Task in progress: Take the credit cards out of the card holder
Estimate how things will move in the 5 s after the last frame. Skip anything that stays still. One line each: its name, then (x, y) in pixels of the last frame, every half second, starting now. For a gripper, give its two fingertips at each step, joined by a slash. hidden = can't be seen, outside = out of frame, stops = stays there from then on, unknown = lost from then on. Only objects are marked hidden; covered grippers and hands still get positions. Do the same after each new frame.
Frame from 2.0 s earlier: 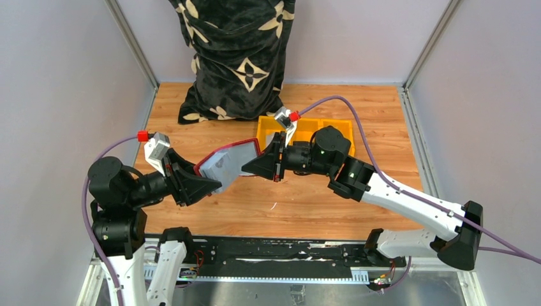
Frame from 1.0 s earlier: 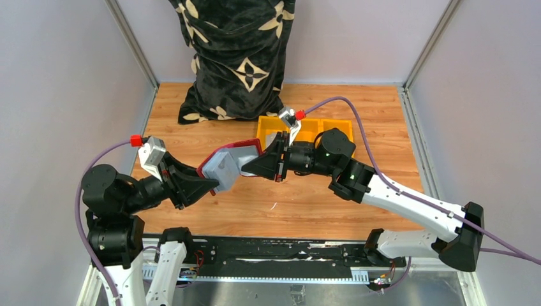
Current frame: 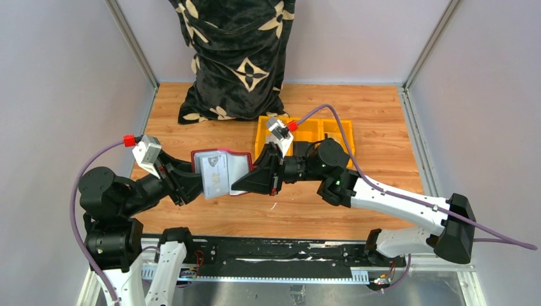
red card holder: (221, 172) (215, 171) (204, 163) (214, 172) (230, 184) (232, 187) (234, 187) (233, 182) (227, 168) (227, 164) (225, 163)
robot's left gripper: (210, 166)/(216, 173) (212, 172)/(214, 174) (182, 159)/(186, 161) (199, 173)/(202, 176) (217, 183)/(218, 186) (221, 185)/(222, 192) (222, 190)/(222, 194) (221, 185)/(222, 188) (216, 170)/(218, 172) (217, 164)/(219, 166) (217, 165)/(218, 167)
robot's right gripper: (231, 187)/(231, 187) (227, 198)/(227, 182) (234, 176)/(245, 161) (230, 171)/(243, 154) (238, 182)/(240, 176) (246, 187)/(246, 186) (247, 189)/(246, 189) (253, 179)/(253, 167) (247, 168)/(249, 157) (230, 182)/(231, 172) (224, 177)/(224, 168)

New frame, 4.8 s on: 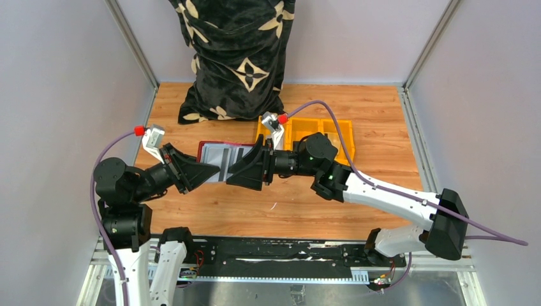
red card holder: (227, 161) (224, 163) (222, 162) (223, 164) (225, 167) (222, 167) (223, 168) (227, 173) (226, 171) stops
robot's left gripper: (218, 164)/(219, 166) (216, 165)/(218, 168) (216, 168)/(218, 172) (219, 173)/(222, 181) (220, 175)/(221, 180) (219, 175)/(220, 179) (218, 175)/(220, 179) (221, 181)/(222, 184) stops
robot's right gripper: (226, 179)/(228, 169) (222, 173)/(222, 168) (222, 171)/(222, 171) (227, 170)/(227, 170) (230, 171)/(229, 168) (230, 170)/(229, 169) (229, 170)/(229, 170) (234, 174)/(234, 174) (239, 179)/(238, 178) (233, 183)/(231, 180) (227, 182)/(227, 182)

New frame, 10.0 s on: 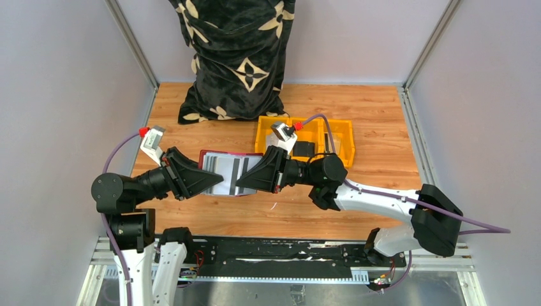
red card holder: (230, 173) (230, 173) (233, 205) (234, 224) (234, 224) (234, 222) (232, 215) (236, 201) (235, 187) (232, 201) (232, 208)
robot's left gripper: (221, 172)/(222, 174) (221, 172)/(222, 174) (220, 171)/(221, 176) (219, 171)/(221, 176) (207, 160)/(214, 168) (204, 156)/(211, 164) (204, 154)/(211, 162) (208, 165)/(214, 173) (219, 177)/(223, 186) (222, 186)/(225, 197) (223, 192)/(225, 199)
robot's right gripper: (236, 182)/(236, 182) (236, 183)/(236, 183) (240, 177)/(240, 177) (238, 186)/(239, 177) (262, 242)/(261, 218) (241, 242)/(236, 221) (230, 229)/(230, 228) (236, 203)/(237, 202) (242, 182)/(243, 180) (238, 194)/(238, 192) (237, 203)/(237, 201)

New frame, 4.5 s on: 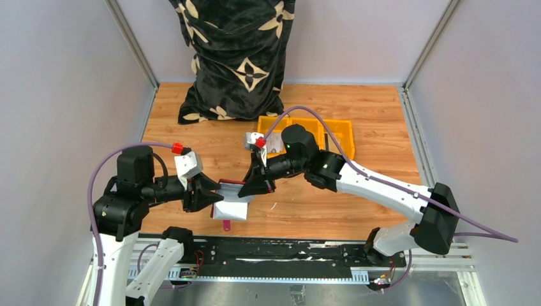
red card holder: (232, 200) (232, 208) (228, 202) (223, 215) (221, 213) (221, 212) (221, 211) (221, 207) (221, 203) (226, 203) (231, 203)
robot's left gripper: (221, 185)/(224, 196) (223, 191)/(225, 199) (220, 187)/(225, 204) (214, 169)/(224, 198) (218, 176)/(225, 201) (224, 190)/(225, 197) (223, 195)/(223, 197) (223, 194)/(224, 196) (221, 192)/(221, 194) (224, 183)/(224, 184) (221, 175)/(226, 200)
robot's right gripper: (238, 193)/(237, 191) (237, 202)/(237, 200) (234, 201)/(234, 199) (232, 207)/(231, 204) (229, 204)/(228, 202) (226, 204)/(226, 201) (225, 202)/(225, 200) (233, 203)/(230, 193) (232, 202)/(229, 190) (230, 193)/(230, 191) (229, 199)/(228, 195)

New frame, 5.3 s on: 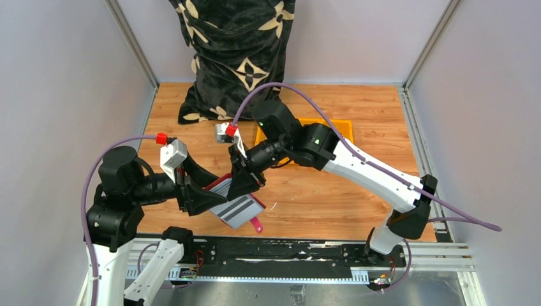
red card holder: (234, 201) (237, 199) (233, 190) (235, 187) (238, 186) (237, 185) (236, 178) (231, 167) (230, 161) (228, 159) (224, 161)
robot's left gripper: (224, 181)/(227, 198) (227, 192)/(228, 197) (226, 188)/(227, 191) (224, 181)/(228, 201) (231, 182)/(232, 193) (232, 193)/(232, 197) (231, 188)/(232, 191) (231, 178)/(232, 180) (231, 173)/(232, 176) (232, 171)/(233, 172) (231, 173)/(233, 178)
robot's right gripper: (227, 198)/(226, 194) (228, 196)/(227, 192) (241, 207)/(236, 192) (236, 193)/(236, 192) (237, 189)/(237, 188) (237, 188)/(237, 187) (255, 165)/(260, 150) (246, 173)/(247, 164) (241, 171)/(240, 164) (235, 171)/(234, 167) (228, 165)/(228, 165)

